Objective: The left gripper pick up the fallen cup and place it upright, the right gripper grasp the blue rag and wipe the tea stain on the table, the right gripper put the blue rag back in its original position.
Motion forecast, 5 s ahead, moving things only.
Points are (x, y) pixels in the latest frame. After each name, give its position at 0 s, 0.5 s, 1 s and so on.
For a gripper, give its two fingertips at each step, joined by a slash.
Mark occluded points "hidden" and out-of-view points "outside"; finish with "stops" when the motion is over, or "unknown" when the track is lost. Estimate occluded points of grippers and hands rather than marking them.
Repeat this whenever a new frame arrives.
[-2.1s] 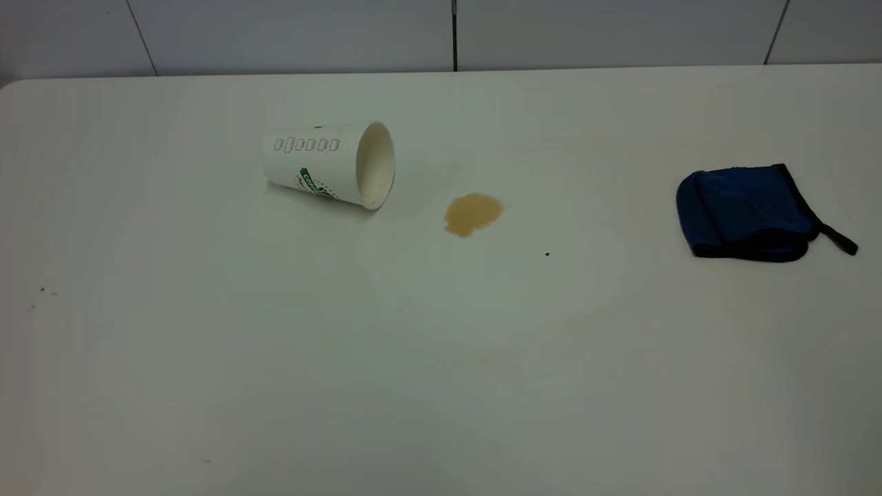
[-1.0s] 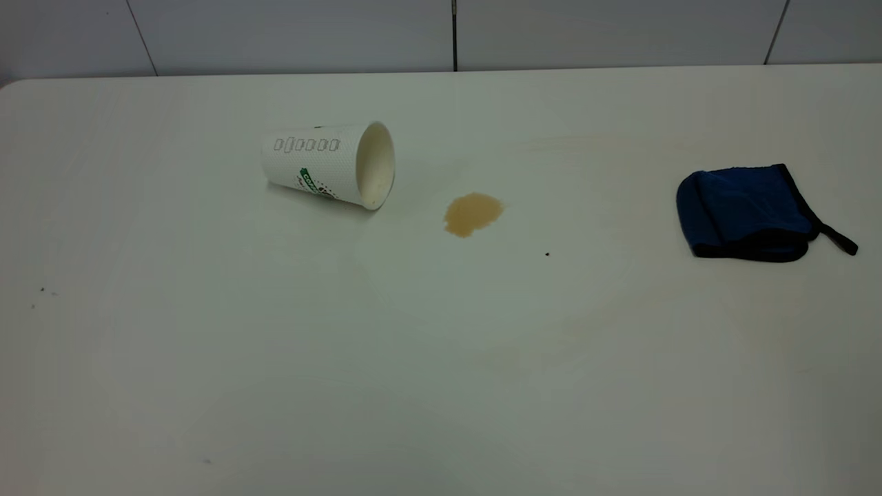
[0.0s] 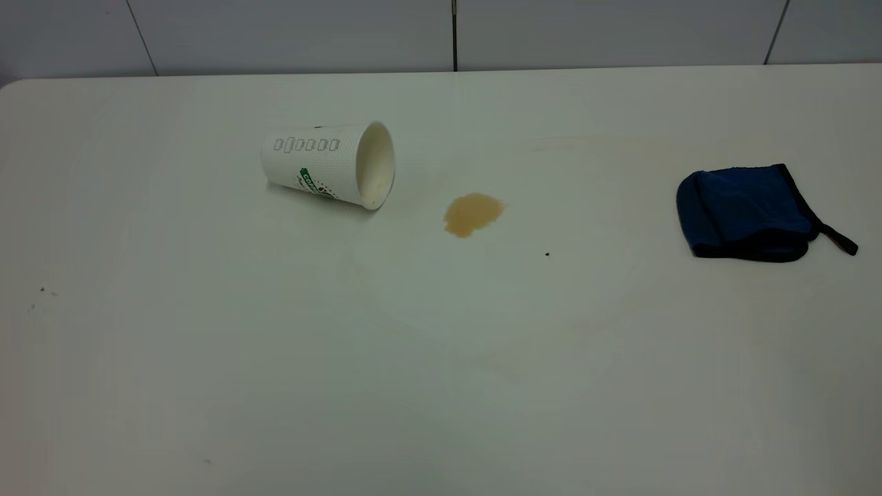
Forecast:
white paper cup: (331, 165) (331, 165) (331, 165) (331, 165) (331, 165) (331, 165) (331, 165) (331, 165) (332, 145) (334, 109) (363, 69)
robot's left gripper: outside outside outside outside outside/(176, 13) (310, 51)/(330, 70) (340, 92)/(369, 121) (333, 98)/(384, 146) (321, 119)/(356, 156) (317, 81)/(317, 82) (343, 26)/(344, 27)

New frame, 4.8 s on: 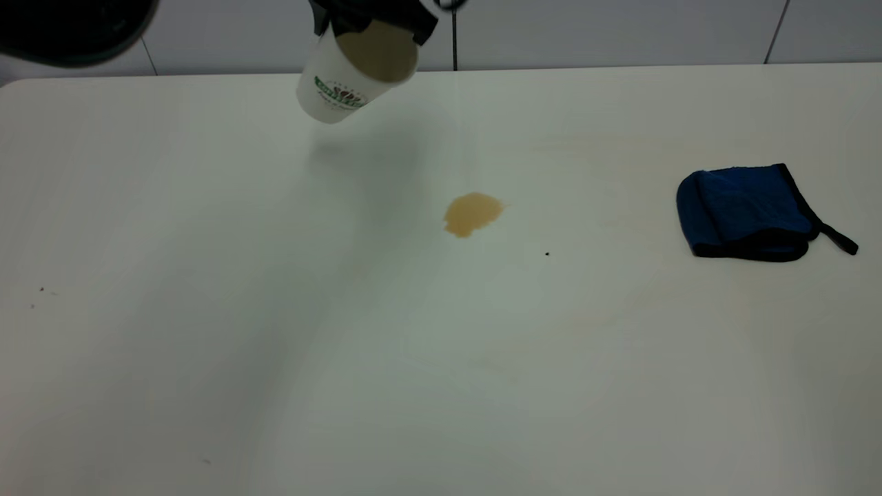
white paper cup: (356, 70) (371, 70) (370, 121) (367, 131) stops
robot's left gripper: (327, 30)/(328, 30) (331, 46)/(333, 46) (336, 99)/(344, 98) (325, 101)/(360, 98) outside outside outside outside outside outside outside

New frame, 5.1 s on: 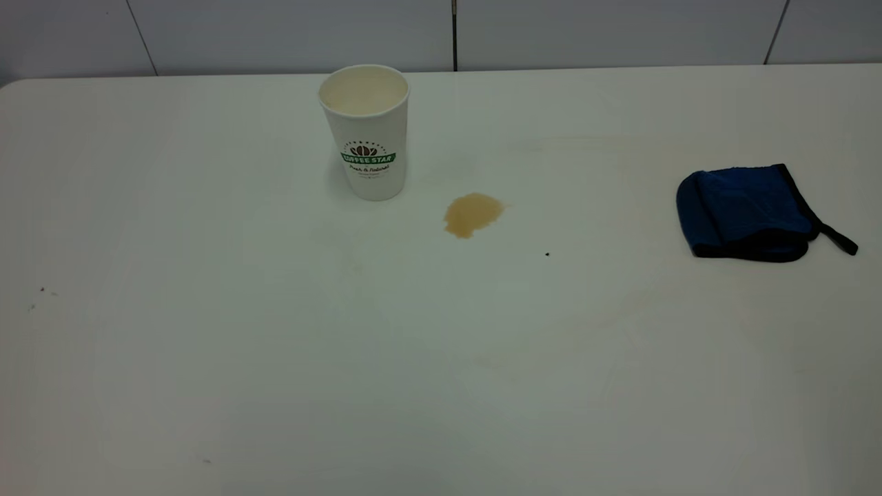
blue rag: (750, 214) (750, 214) (750, 214) (750, 214) (750, 214) (750, 214) (750, 214) (750, 214) (750, 215) (744, 216) (632, 232)
robot's right gripper: outside outside outside outside outside (856, 73)/outside (755, 181)/(832, 176) (720, 188)/(786, 183) (729, 205)/(784, 201) (738, 213)/(744, 213) (630, 221)/(635, 220)

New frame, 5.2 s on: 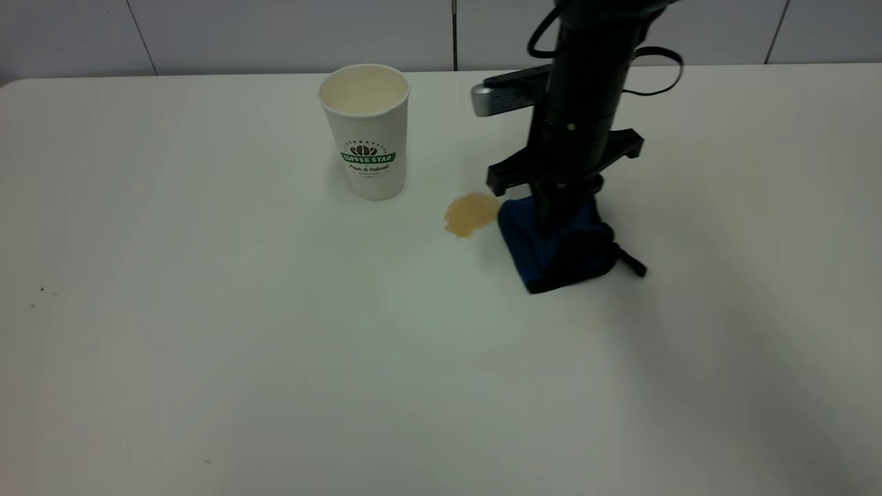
blue rag: (560, 242) (513, 226) (467, 209) (574, 199) (681, 189) (724, 185) stops
robot's right gripper: (550, 224)/(556, 223) (468, 224)/(473, 222) (463, 186)/(468, 184) (601, 178)/(606, 177) (715, 151)/(747, 145) (704, 92)/(774, 78) outside outside outside outside outside

